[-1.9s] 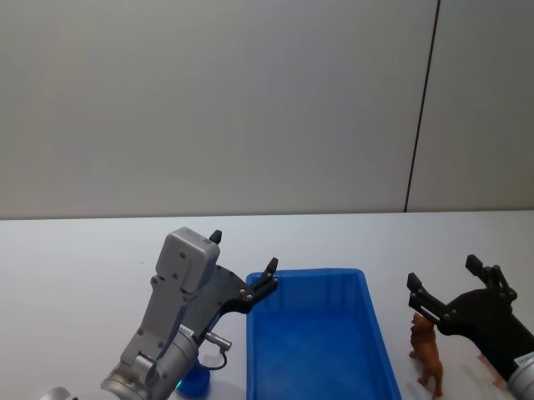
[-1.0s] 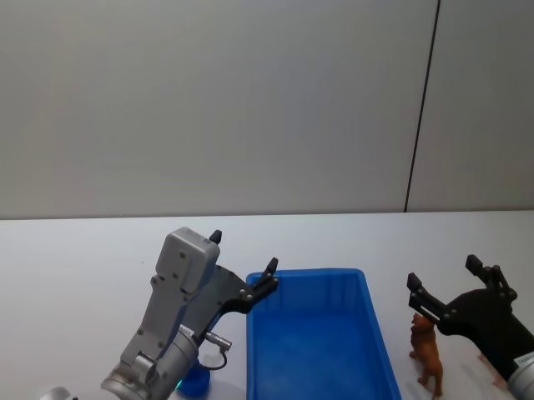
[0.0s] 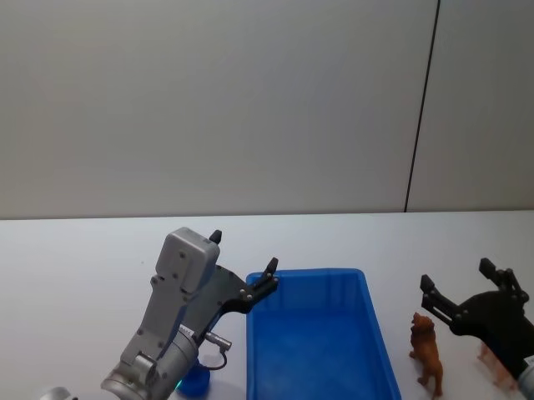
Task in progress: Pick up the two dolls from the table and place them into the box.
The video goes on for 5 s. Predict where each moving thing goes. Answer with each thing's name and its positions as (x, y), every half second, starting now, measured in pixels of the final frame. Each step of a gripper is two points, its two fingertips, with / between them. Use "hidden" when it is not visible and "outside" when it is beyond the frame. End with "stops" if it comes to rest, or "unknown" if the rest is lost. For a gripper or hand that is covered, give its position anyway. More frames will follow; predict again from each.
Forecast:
pink toy pig: (498, 353) (498, 353) (498, 353) (498, 353) (495, 348) (489, 335) (482, 323) (432, 310) (372, 297) (324, 356) (324, 356)
robot's right gripper: (425, 282)/(481, 266) (446, 298)/(501, 285) (469, 321)/(525, 312) (479, 343)/outside (481, 361)/(529, 355) (489, 358)/(512, 355) (476, 332)/(497, 328) (433, 311)/(452, 305) (367, 307)/(384, 298) (304, 317)/(332, 296) (305, 318)/(347, 292)

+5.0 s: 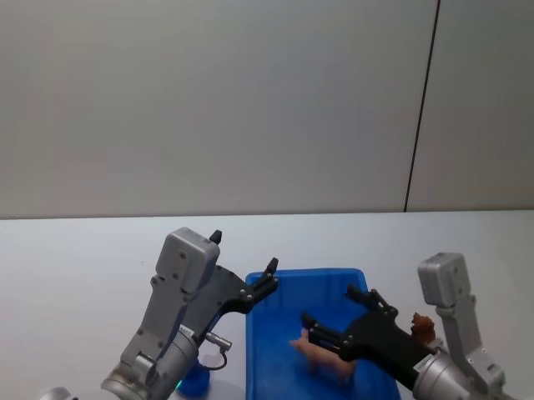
pink toy pig: (324, 356) (324, 356) (324, 356) (324, 356) (324, 356) (324, 356) (324, 356) (324, 356) (324, 356) (316, 359) (307, 364)
brown toy lion: (426, 352) (426, 352) (426, 352) (426, 352) (426, 352) (426, 352) (415, 338) (400, 319) (385, 300) (368, 316) (350, 341)
robot's right gripper: (305, 318)/(347, 292) (349, 310)/(396, 288) (400, 311)/(453, 296) (420, 324)/(474, 312) (409, 340)/(462, 328) (400, 355)/(442, 345) (405, 362)/(424, 357) (408, 342)/(425, 337) (386, 314)/(402, 307) (338, 311)/(360, 298) (327, 314)/(370, 290)

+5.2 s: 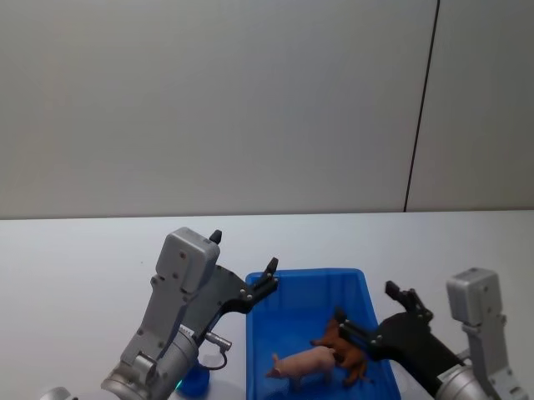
blue pawn-shaped toy: (192, 377) (192, 377) (192, 377) (192, 377) (192, 377) (192, 377) (192, 377) (192, 377) (191, 376) (189, 376) (187, 366)
robot's left gripper: (217, 232)/(270, 259) (217, 232)/(270, 259) (216, 232)/(270, 259) (205, 238)/(258, 264) (178, 258)/(231, 281) (168, 281)/(218, 304) (165, 304)/(214, 326) (163, 324)/(210, 345) (166, 342)/(206, 360) (177, 356)/(196, 364) (180, 347)/(193, 353)
robot's right gripper: (339, 311)/(387, 288) (388, 305)/(441, 289) (424, 307)/(479, 296) (434, 308)/(491, 299) (437, 309)/(494, 299) stops

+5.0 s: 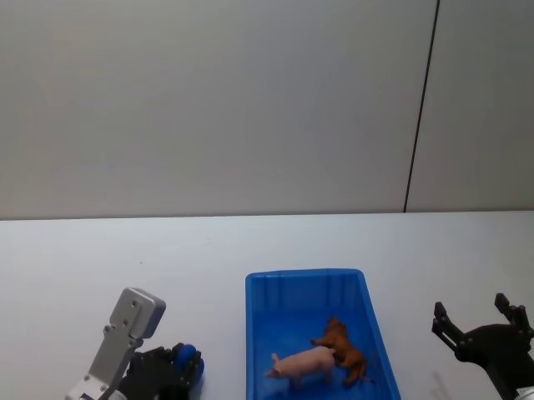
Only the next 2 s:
blue pawn-shaped toy: (187, 366) (198, 322) (231, 310) (272, 319) (305, 326)
robot's left gripper: (180, 347)/(193, 353) (189, 305)/(198, 310) (224, 268)/(230, 272) (261, 253)/(273, 263) (270, 243)/(300, 269)

